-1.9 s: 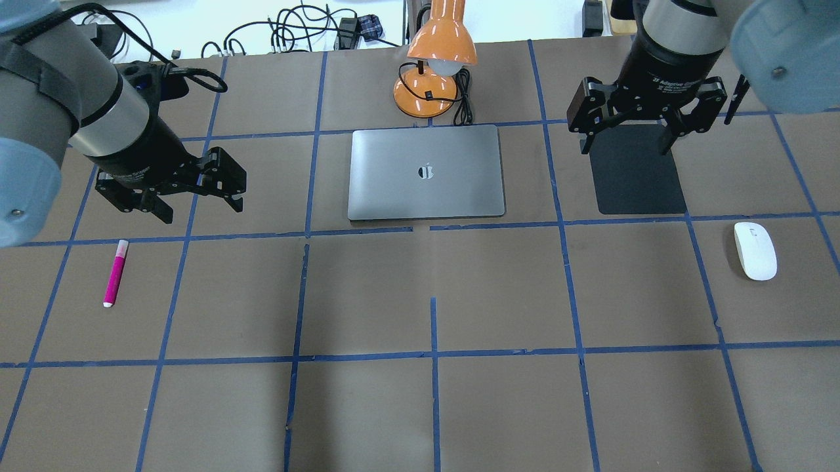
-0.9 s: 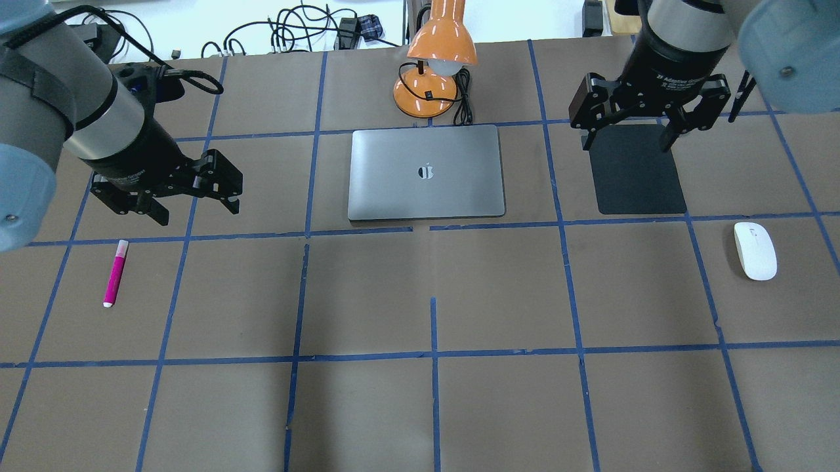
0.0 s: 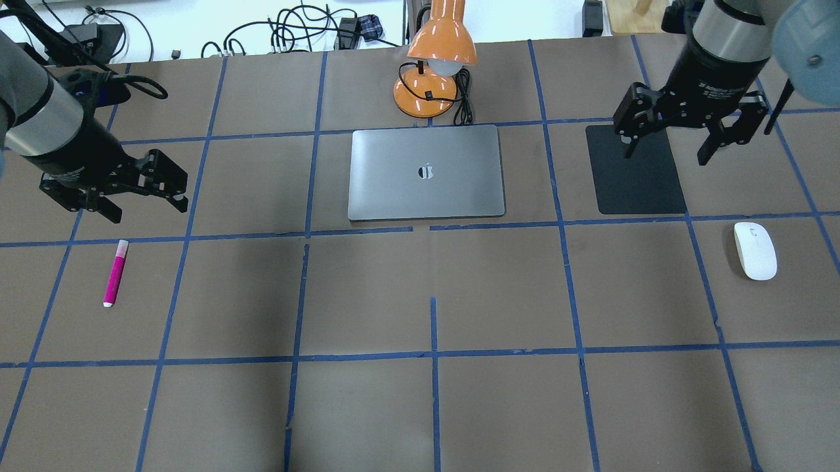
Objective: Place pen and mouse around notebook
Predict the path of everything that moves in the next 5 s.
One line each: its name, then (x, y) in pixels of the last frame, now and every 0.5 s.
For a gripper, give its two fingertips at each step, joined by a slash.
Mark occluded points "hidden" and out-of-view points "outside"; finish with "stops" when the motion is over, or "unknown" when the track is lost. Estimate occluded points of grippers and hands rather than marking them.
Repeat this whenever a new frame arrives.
pink marker pen: (115, 273) (115, 273) (115, 273) (115, 273) (115, 273) (115, 273) (115, 273) (115, 273) (118, 257) (131, 234) (217, 210)
white computer mouse: (755, 250) (755, 250) (755, 250) (755, 250) (755, 250) (755, 250) (756, 250) (758, 221) (704, 191) (636, 166) (635, 168)
robot's left gripper: (117, 218)/(178, 209) (56, 234)/(113, 221) (66, 238)/(117, 232) (74, 247)/(124, 245) (85, 255)/(130, 253) (89, 267)/(132, 265) (100, 273)/(134, 271) (111, 274)/(126, 272) (109, 273)/(117, 271) (127, 235)/(136, 231) (216, 204)/(224, 199)
robot's right gripper: (636, 156)/(703, 163) (693, 189)/(752, 191) (735, 226)/(790, 223) (739, 241)/(790, 239) (727, 246)/(776, 245) (730, 250)/(778, 248) (735, 249)/(769, 247) (739, 211)/(772, 208) (657, 164)/(688, 164) (620, 164)/(648, 164) (618, 162)/(659, 160)

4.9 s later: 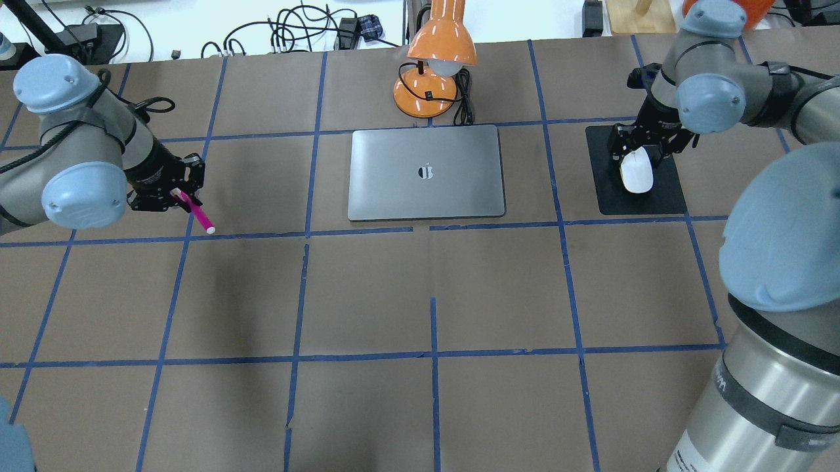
pink marker pen: (192, 207) (279, 218) (360, 228) (388, 236) (419, 245) (430, 255) (436, 263) stops
robot's left gripper: (189, 209)/(197, 204) (290, 209)/(295, 202) (359, 233)/(363, 225) (395, 242)/(397, 234) (417, 251)/(418, 243) (427, 259)/(427, 251) (435, 271)/(435, 263) (433, 277)/(435, 257) (403, 241)/(421, 205) (314, 201)/(358, 174) (225, 173)/(281, 159)
robot's right gripper: (617, 165)/(652, 165) (626, 139)/(672, 135) (626, 115)/(681, 109) (609, 120)/(675, 115) (569, 153)/(638, 148) (587, 144)/(655, 141) (600, 141)/(670, 138) (600, 142)/(669, 139) (599, 142)/(669, 139) (592, 142)/(662, 139) (586, 143)/(656, 141)

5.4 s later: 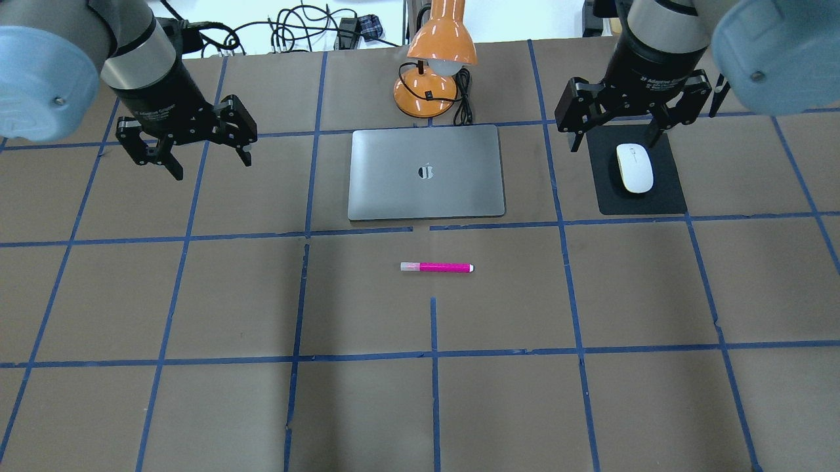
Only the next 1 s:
robot's left gripper: (185, 175)/(247, 162) (175, 180)/(239, 174) (176, 188)/(239, 186)

